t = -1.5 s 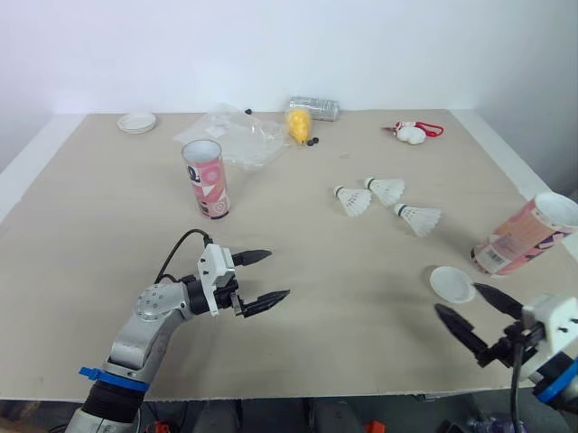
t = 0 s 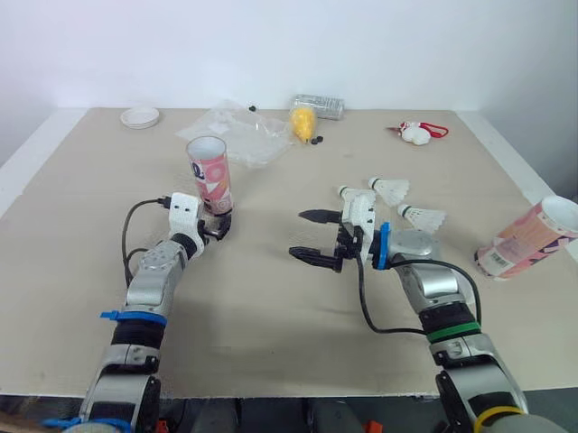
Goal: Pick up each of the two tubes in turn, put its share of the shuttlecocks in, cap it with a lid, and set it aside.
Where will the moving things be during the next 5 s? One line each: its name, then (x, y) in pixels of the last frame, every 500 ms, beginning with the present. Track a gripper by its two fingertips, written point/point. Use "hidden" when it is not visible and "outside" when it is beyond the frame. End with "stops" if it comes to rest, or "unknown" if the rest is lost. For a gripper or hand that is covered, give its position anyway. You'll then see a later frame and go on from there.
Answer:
pink patterned shuttlecock tube: (209, 178) (208, 177) (208, 176) (213, 178) (236, 206) (258, 234) (277, 256) stops
left gripper: (197, 206)/(230, 213) (197, 201)/(232, 208) (198, 197)/(233, 203) (204, 195)/(233, 205) (224, 218)/(241, 237) (245, 242)/(250, 269) (261, 261)/(256, 295) stops
right gripper: (289, 251)/(298, 215) (289, 248)/(300, 212) (289, 245)/(302, 209) (289, 245)/(301, 209) (311, 253)/(324, 217) (333, 260)/(347, 224) (355, 258)/(375, 228) (343, 227)/(371, 211) (329, 207)/(362, 196) (325, 200)/(360, 188) (336, 196)/(355, 189)

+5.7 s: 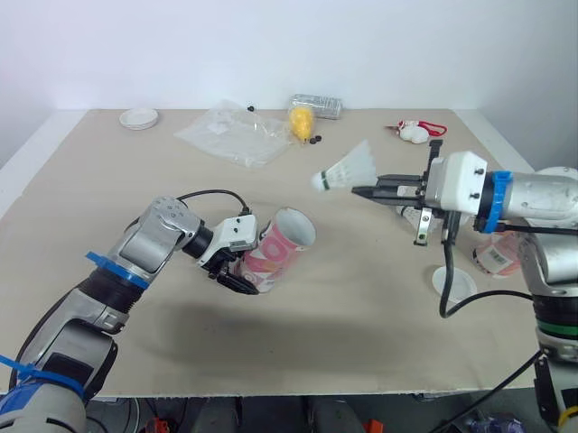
white feather shuttlecock: (349, 170) (311, 214) (293, 233) hidden hidden hidden hidden hidden hidden hidden hidden
white feather shuttlecock: (423, 218) hidden (423, 218) (423, 218) (424, 218) (427, 215) (429, 214) (386, 172) (335, 196) (315, 210) (304, 218)
left gripper: (261, 259)/(259, 293) (263, 256)/(261, 290) (266, 252)/(264, 285) (266, 251)/(264, 283) stops
right gripper: (351, 190)/(363, 180) (326, 227)/(325, 210) (344, 217)/(358, 170) (407, 211)/(445, 202) (408, 227)/(445, 222) (411, 223)/(443, 217) (418, 222)/(431, 219) (387, 189)/(399, 185) (346, 213)/(359, 203) (347, 213)/(367, 201) (359, 203)/(386, 191)

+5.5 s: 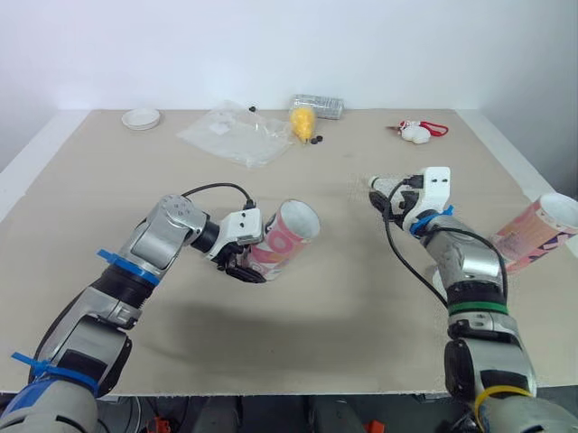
white feather shuttlecock: (389, 189) (389, 165) (388, 141) (387, 116) (347, 163) (312, 204) (302, 219) (298, 226) hidden hidden (296, 225)
right gripper: (370, 193)/(406, 180) (373, 173)/(401, 163) (376, 152)/(396, 145) (379, 132)/(392, 127) (350, 180)/(361, 168) (328, 213)/(336, 196) (331, 189)/(333, 175) (313, 205)/(312, 196) (286, 239)/(283, 234) (278, 245)/(275, 240) (297, 215)/(294, 210)

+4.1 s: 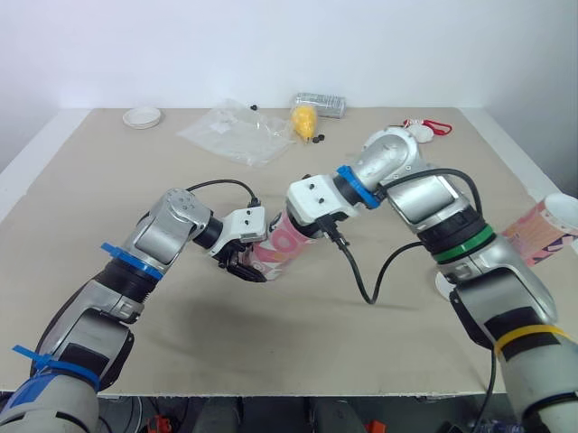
pink patterned shuttlecock tube: (284, 240) (280, 239) (283, 240) (296, 243) (309, 246) (316, 248) (315, 249) (313, 250) (310, 250) stops
white feather shuttlecock: hidden hidden (296, 225) (305, 227) (314, 230) (318, 232) (317, 233) (315, 235) (312, 235) stops
round white plastic lid: (456, 285) (456, 285) (456, 285) (456, 285) (456, 285) (456, 285) (456, 285) (455, 282) (447, 281) (416, 256) (370, 205)
left gripper: (269, 247)/(266, 281) (266, 246)/(265, 280) (269, 247)/(268, 281) (287, 251)/(289, 283) (305, 255)/(311, 286) (315, 259)/(323, 288) (313, 260)/(322, 290) (312, 260)/(320, 290) (310, 261)/(318, 290) stops
right gripper: (282, 243)/(279, 238) (277, 245)/(275, 241) (302, 207)/(299, 202) (347, 236)/(344, 217) (392, 264)/(390, 232) (427, 281)/(422, 241) (446, 281)/(433, 243) (438, 272)/(433, 255) (434, 268)/(433, 262) (410, 239)/(409, 234) (366, 185)/(366, 178)

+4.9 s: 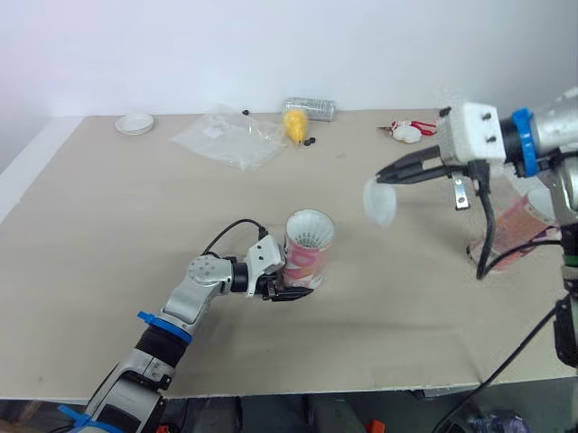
round white plastic lid: (379, 201) (332, 218) (314, 225) (314, 225) (314, 225) (315, 216) (319, 218) (320, 224) (317, 225) (314, 223) (312, 222)
right gripper: (377, 181)/(377, 174) (326, 198)/(324, 191) (305, 206)/(303, 200) (304, 208)/(302, 202) (302, 207)/(299, 202) (305, 198)/(302, 192) (308, 200)/(305, 194) (307, 208)/(303, 202) (308, 218)/(296, 204) (315, 204)/(301, 178) (312, 182)/(308, 160)

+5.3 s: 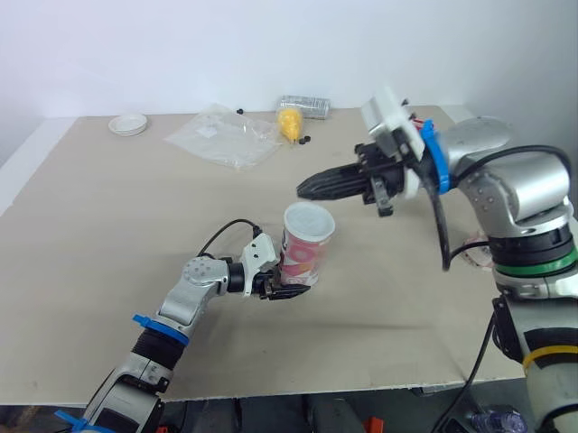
pink patterned shuttlecock tube: (304, 246) (304, 246) (302, 247) (300, 247) (300, 248) (298, 249) (298, 250) (300, 252) (301, 253) (296, 257) (286, 260)
round white plastic lid: (309, 221) (309, 222) (305, 224) (302, 226) (302, 226) (300, 226) (300, 228) (303, 229) (303, 231) (298, 235) (287, 239)
left gripper: (303, 258)/(311, 287) (303, 258)/(311, 287) (302, 258)/(309, 287) (301, 258)/(308, 288) (300, 259)/(308, 288) (296, 257)/(306, 290) (280, 257)/(292, 294) (262, 262)/(274, 299) stops
right gripper: (298, 196)/(297, 189) (291, 226)/(289, 219) (292, 227)/(290, 221) (293, 229)/(291, 224) (315, 194)/(313, 188) (334, 200)/(338, 183) (335, 260)/(344, 225) (315, 290)/(323, 253) (299, 297)/(307, 258) (288, 299)/(299, 260) (276, 302)/(288, 260)

